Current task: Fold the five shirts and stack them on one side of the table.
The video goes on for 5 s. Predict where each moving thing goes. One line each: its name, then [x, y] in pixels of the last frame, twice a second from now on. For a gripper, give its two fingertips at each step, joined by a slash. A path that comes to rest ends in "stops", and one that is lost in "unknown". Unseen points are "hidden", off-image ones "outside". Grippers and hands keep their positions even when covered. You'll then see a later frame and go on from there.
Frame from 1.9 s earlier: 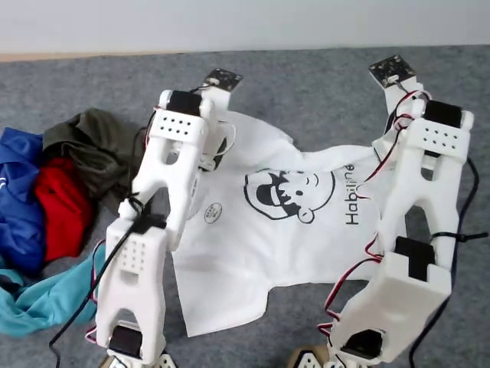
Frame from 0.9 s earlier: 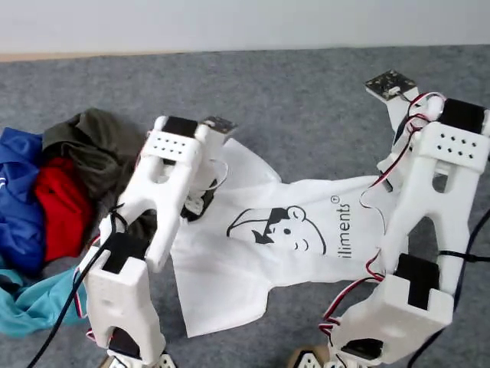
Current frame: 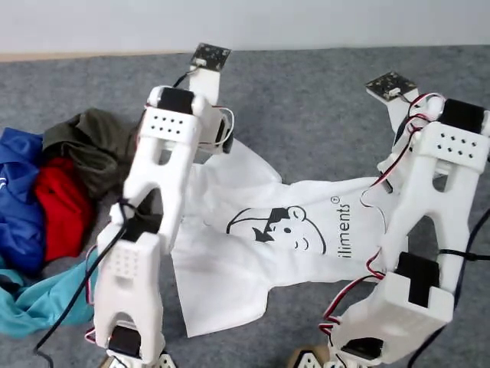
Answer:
white printed T-shirt: [272, 233] [272, 233] [272, 232] [272, 231] [271, 199] [273, 181] [273, 188] [273, 195] [272, 216] [272, 226] [272, 231]
left gripper: [201, 157]/[226, 156] [209, 159]/[228, 161] [212, 155]/[224, 157] [216, 151]/[220, 153] [196, 81]/[200, 81] [178, 51]/[183, 52] [186, 71]/[190, 72] [193, 96]/[198, 97] [194, 134]/[198, 135] [192, 166]/[197, 168] [189, 195]/[194, 197]
right gripper: [391, 190]/[396, 190] [391, 190]/[396, 190] [391, 190]/[396, 190] [391, 190]/[396, 190] [401, 169]/[406, 169] [424, 141]/[428, 140] [422, 130]/[427, 129] [413, 133]/[417, 132] [391, 173]/[396, 173] [389, 198]/[393, 198] [391, 210]/[396, 210]

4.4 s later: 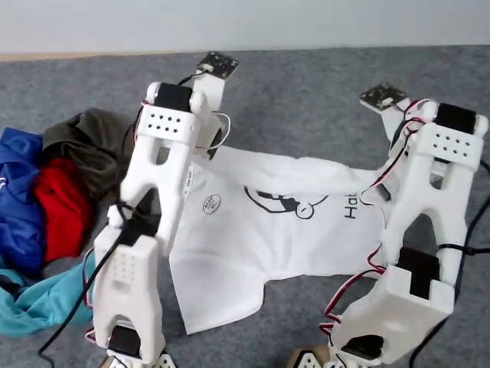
white printed T-shirt: [272, 225] [272, 230] [273, 235] stops
left gripper: [193, 160]/[198, 162] [189, 189]/[194, 191] [189, 218]/[194, 220] [189, 230]/[194, 233] [189, 230]/[195, 233] [187, 230]/[195, 234] [181, 228]/[192, 234] [176, 226]/[189, 234] [154, 229]/[170, 236] [115, 235]/[133, 239] [108, 228]/[125, 232]
right gripper: [388, 196]/[393, 196] [390, 207]/[395, 207] [394, 220]/[398, 221] [391, 230]/[399, 230] [384, 237]/[399, 237] [381, 242]/[401, 242] [390, 241]/[410, 242] [400, 240]/[419, 242] [397, 244]/[415, 248] [371, 248]/[392, 252] [341, 227]/[365, 228]

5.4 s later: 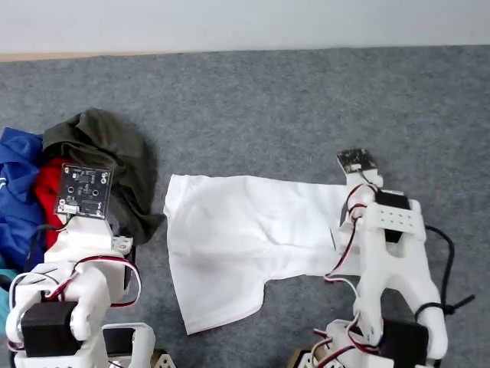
left gripper: [108, 228]/[125, 232] [108, 228]/[125, 232] [108, 228]/[125, 232] [108, 228]/[125, 232] [108, 228]/[125, 232] [108, 228]/[125, 232] [108, 228]/[125, 232] [108, 228]/[125, 232] [108, 228]/[125, 232] [108, 228]/[125, 232] [90, 225]/[107, 225]
right gripper: [337, 244]/[360, 245] [352, 252]/[376, 253] [368, 224]/[391, 227] [373, 219]/[393, 222] [378, 214]/[395, 217] [383, 207]/[399, 211] [381, 210]/[397, 214] [371, 237]/[388, 242] [379, 253]/[394, 259] [386, 269]/[400, 276] [334, 259]/[351, 256]

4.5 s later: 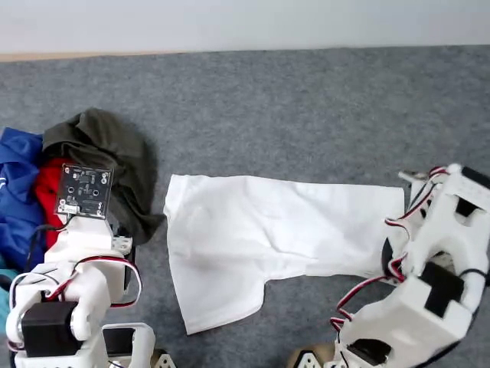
left gripper: [108, 228]/[125, 232] [90, 225]/[107, 225] [59, 232]/[75, 228] [43, 240]/[58, 233] stops
right gripper: [386, 269]/[400, 276] [334, 259]/[351, 256] [280, 268]/[294, 256] [248, 284]/[259, 268] [238, 300]/[246, 284] [229, 321]/[234, 303] [225, 330]/[229, 312] [226, 330]/[230, 312] [226, 329]/[230, 311] [231, 331]/[234, 314] [225, 327]/[229, 311]

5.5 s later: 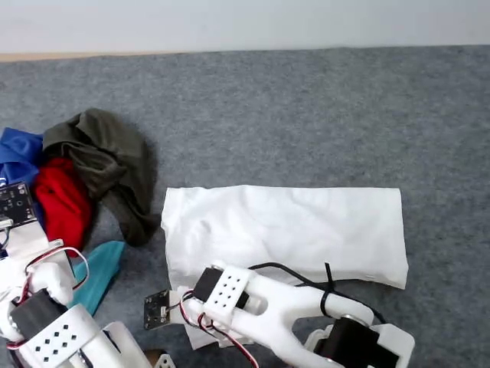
right gripper: [222, 341]/[225, 324] [224, 330]/[226, 321] [227, 320]/[228, 315] [227, 281]/[230, 277] [240, 256]/[243, 252] [240, 245]/[251, 234] [230, 271]/[239, 258] [219, 297]/[227, 283] [214, 301]/[219, 291] [213, 288]/[216, 283] [216, 269]/[219, 264]

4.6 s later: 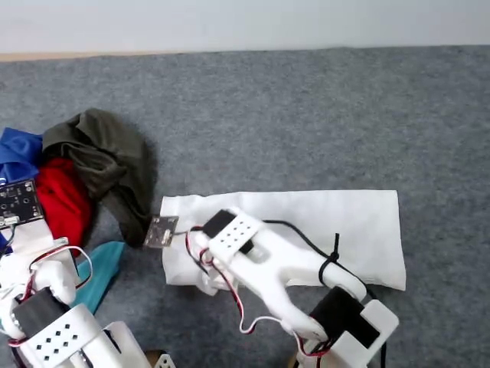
right gripper: [213, 285]/[216, 281] [216, 265]/[220, 260] [220, 244]/[224, 240] [216, 244]/[222, 237] [208, 257]/[216, 247] [224, 258]/[234, 247] [274, 239]/[289, 232] [325, 220]/[343, 216] [358, 216]/[378, 215] [364, 231]/[384, 235] [367, 239]/[386, 243]

